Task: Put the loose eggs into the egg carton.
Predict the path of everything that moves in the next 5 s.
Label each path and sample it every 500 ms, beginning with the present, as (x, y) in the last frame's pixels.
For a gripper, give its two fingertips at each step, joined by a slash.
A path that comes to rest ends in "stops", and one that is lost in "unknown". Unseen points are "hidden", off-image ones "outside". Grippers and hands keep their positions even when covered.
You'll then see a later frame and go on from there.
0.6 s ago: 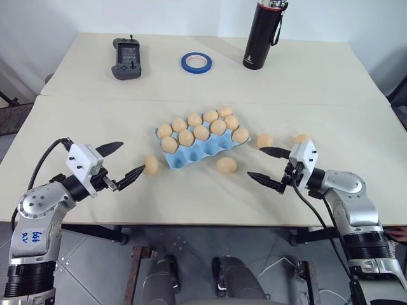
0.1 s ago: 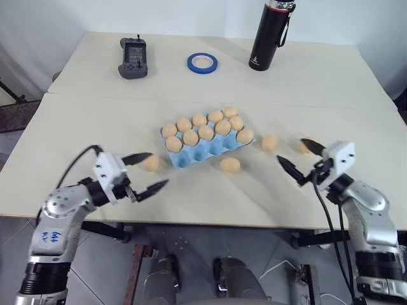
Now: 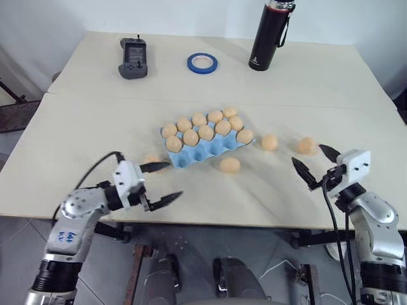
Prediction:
brown egg: (307, 146) (302, 143) (298, 140) (252, 130) (226, 137) (225, 140) stops
brown egg: (269, 142) (266, 141) (263, 141) (262, 140) (266, 141) (265, 141) (263, 140) (262, 140) (258, 139) (212, 139) (208, 144)
left gripper: (171, 164)/(183, 192) (175, 164)/(187, 192) (179, 163)/(191, 191) (165, 161)/(180, 187) (159, 161)/(176, 185) (165, 160)/(181, 185) (170, 158)/(185, 183) (167, 159)/(183, 183) (163, 159)/(180, 182) (153, 158)/(170, 181) (152, 161)/(171, 184)
right gripper: (319, 145)/(291, 157) (311, 141)/(288, 148) (303, 137)/(285, 138) (255, 122)/(238, 130) (247, 134)/(230, 147) (292, 150)/(269, 166) (297, 146)/(274, 159) (274, 136)/(255, 148) (262, 135)/(247, 142) (219, 134)/(205, 146) (226, 131)/(211, 153)

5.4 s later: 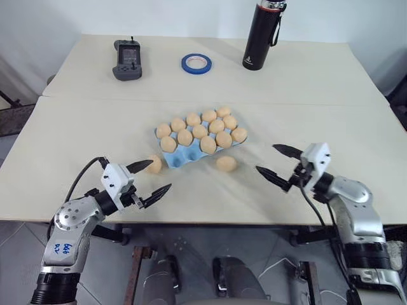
brown egg: (226, 163) (226, 163) (218, 158) (210, 153) (201, 143) (194, 148) (188, 152) (192, 152) stops
brown egg: (153, 164) (153, 165) (152, 165) (152, 165) (152, 165) (151, 165) (149, 165) (153, 164) (158, 158) (178, 148) (177, 155)
left gripper: (153, 161)/(172, 184) (156, 158)/(173, 182) (153, 162)/(170, 185) (149, 165)/(168, 188) (146, 169)/(165, 191) (133, 174)/(154, 194) (119, 180)/(142, 196) (139, 157)/(160, 170) (153, 155)/(167, 161) (171, 145)/(185, 155) (158, 150)/(175, 166)
right gripper: (272, 146)/(256, 166) (294, 159)/(276, 179) (263, 152)/(248, 170) (233, 146)/(220, 162) (206, 135)/(195, 150) (229, 146)/(220, 168) (247, 158)/(240, 186) (247, 159)/(238, 188) (248, 158)/(238, 187) (249, 156)/(238, 183) (250, 155)/(238, 182)

